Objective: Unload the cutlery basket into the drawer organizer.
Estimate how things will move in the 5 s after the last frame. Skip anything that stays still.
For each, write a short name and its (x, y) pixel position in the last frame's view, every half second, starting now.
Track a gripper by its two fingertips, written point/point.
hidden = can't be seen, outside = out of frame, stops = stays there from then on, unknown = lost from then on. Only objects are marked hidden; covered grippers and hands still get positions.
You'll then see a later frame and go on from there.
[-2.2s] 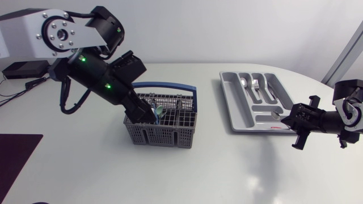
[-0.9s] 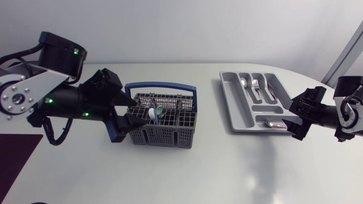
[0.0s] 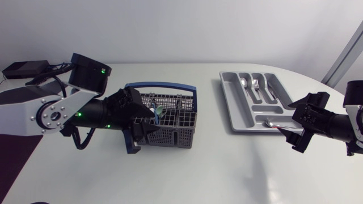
blue chopstick: (157, 121) (158, 121) (158, 117) (155, 97) (153, 76) (185, 92) (201, 100) (202, 97) (202, 97) (214, 95) (242, 91)
robot's left gripper: (156, 121)/(160, 135) (160, 122)/(162, 126) (160, 122)/(160, 123) (154, 104)/(155, 105) (152, 65)/(152, 66) (184, 75)/(185, 75) (200, 81)/(201, 82) (199, 80)/(200, 80) (200, 80)/(201, 81) (166, 44)/(174, 45) (152, 75)/(162, 87)
robot's right gripper: (276, 130)/(288, 107) (276, 130)/(287, 107) (274, 131)/(285, 108) (269, 132)/(281, 106) (253, 125)/(269, 91) (215, 122)/(228, 96) (199, 116)/(205, 103) (202, 110)/(203, 107) (204, 108)/(204, 108) (218, 114)/(218, 113) (248, 99)/(248, 99)

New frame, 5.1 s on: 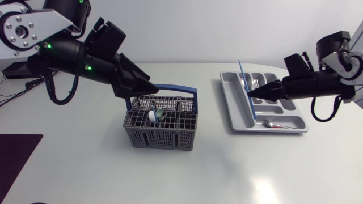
blue chopstick: (247, 90) (233, 99) (234, 104) (235, 108) stops
blue chopstick: (157, 121) (157, 121) (157, 121) (157, 121) (157, 121) (157, 121) (157, 121) (158, 104) (159, 88) (161, 71) (186, 93)
robot's left gripper: (150, 83)/(159, 97) (147, 101)/(157, 116) (144, 103)/(157, 117) (145, 107)/(157, 121) (151, 113)/(160, 123) (154, 111)/(160, 117) (155, 112)/(157, 114) (153, 109)/(154, 110) (145, 78)/(146, 79) (152, 51)/(152, 52) (178, 74)/(179, 74)
robot's right gripper: (247, 96)/(248, 96) (234, 102)/(235, 102) (232, 106)/(239, 107) (231, 103)/(246, 104) (236, 100)/(254, 101) (237, 103)/(255, 104) (238, 106)/(256, 106) (242, 103)/(261, 102) (240, 99)/(261, 89) (222, 110)/(240, 88) (197, 120)/(211, 99)

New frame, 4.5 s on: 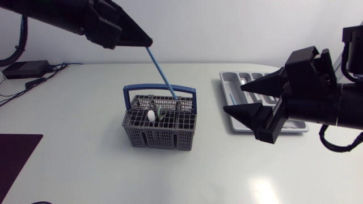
blue chopstick: (161, 71) (186, 93) (193, 103) (193, 103) (192, 103) (218, 96) (237, 92) (237, 99) (236, 107) stops
robot's left gripper: (152, 51)/(152, 52) (178, 74)/(179, 74) (183, 81)/(184, 81) (184, 82)/(184, 83) (179, 78)/(182, 79) (147, 48)/(158, 49) (138, 93)/(149, 102) (135, 112)/(146, 123) (142, 116)/(152, 128) (143, 113)/(155, 124) (146, 115)/(155, 123)
robot's right gripper: (222, 110)/(240, 88) (197, 120)/(211, 99) (190, 111)/(198, 100) (189, 110)/(192, 105) (189, 109)/(190, 109) (212, 104)/(212, 103) (239, 99)/(239, 99) (236, 99)/(236, 99) (231, 104)/(241, 104) (235, 100)/(252, 100) (238, 105)/(256, 104)

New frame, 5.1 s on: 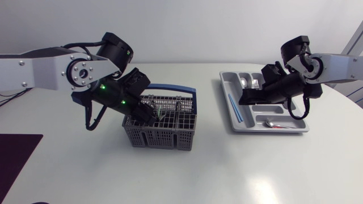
white plastic spoon: hidden hidden (155, 117) (152, 104) (148, 88) (170, 126) (187, 131) (192, 133) (193, 136) (233, 125) (269, 121)
robot's left gripper: (147, 117)/(155, 123) (151, 119)/(154, 121) (154, 118)/(154, 118) (147, 104)/(147, 104) (145, 89)/(145, 90) (163, 128)/(163, 129) (182, 132)/(182, 133) (187, 133)/(187, 133) (190, 132)/(189, 135) (170, 81)/(176, 97) (152, 107)/(165, 123)
robot's right gripper: (238, 105)/(257, 104) (240, 103)/(259, 103) (242, 103)/(262, 102) (243, 98)/(262, 93) (225, 120)/(239, 96) (206, 145)/(214, 111) (193, 159)/(196, 133) (190, 148)/(191, 138) (190, 144)/(191, 144) (230, 132)/(230, 132) (273, 119)/(273, 119)

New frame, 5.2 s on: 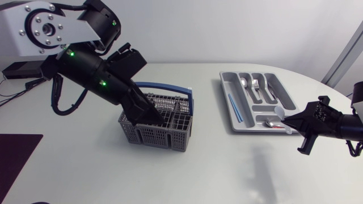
small metal spoon: hidden hidden hidden (153, 110) hidden hidden hidden hidden hidden (153, 109) (148, 81)
robot's left gripper: (151, 112)/(164, 130) (149, 114)/(162, 132) (147, 116)/(160, 134) (146, 117)/(160, 135) (146, 113)/(159, 134) (148, 106)/(159, 125) (151, 111)/(160, 127) (156, 117)/(159, 123) (157, 117)/(157, 118) (151, 100)/(152, 101) (141, 69)/(141, 70)
robot's right gripper: (280, 122)/(280, 122) (285, 118)/(285, 118) (280, 125)/(283, 116) (286, 124)/(294, 104) (283, 126)/(294, 103) (284, 124)/(297, 100) (283, 124)/(296, 100) (284, 123)/(298, 98) (284, 124)/(298, 98) (284, 125)/(298, 99) (278, 121)/(297, 95)

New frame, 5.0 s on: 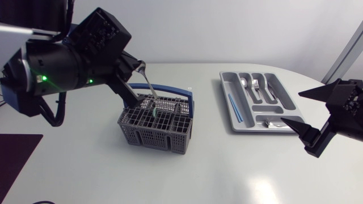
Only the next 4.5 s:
small metal spoon: (148, 81) (179, 91) (192, 93) (199, 94) (200, 94) (201, 94) (203, 95) (211, 96) (253, 110) (283, 120)
robot's left gripper: (141, 69)/(141, 70) (168, 80)/(168, 80) (186, 85)/(186, 85) (188, 82)/(189, 83) (190, 83)/(191, 83) (191, 83)/(192, 84) (191, 83)/(192, 84) (178, 68)/(192, 72) (152, 83)/(167, 96) (144, 108)/(156, 126)
robot's right gripper: (278, 121)/(297, 95) (257, 110)/(278, 87) (204, 108)/(223, 89) (198, 95)/(210, 86) (198, 95)/(207, 88) (197, 97)/(208, 89) (199, 95)/(203, 92) (200, 96)/(201, 96) (250, 110)/(251, 109) (278, 126)/(278, 126)

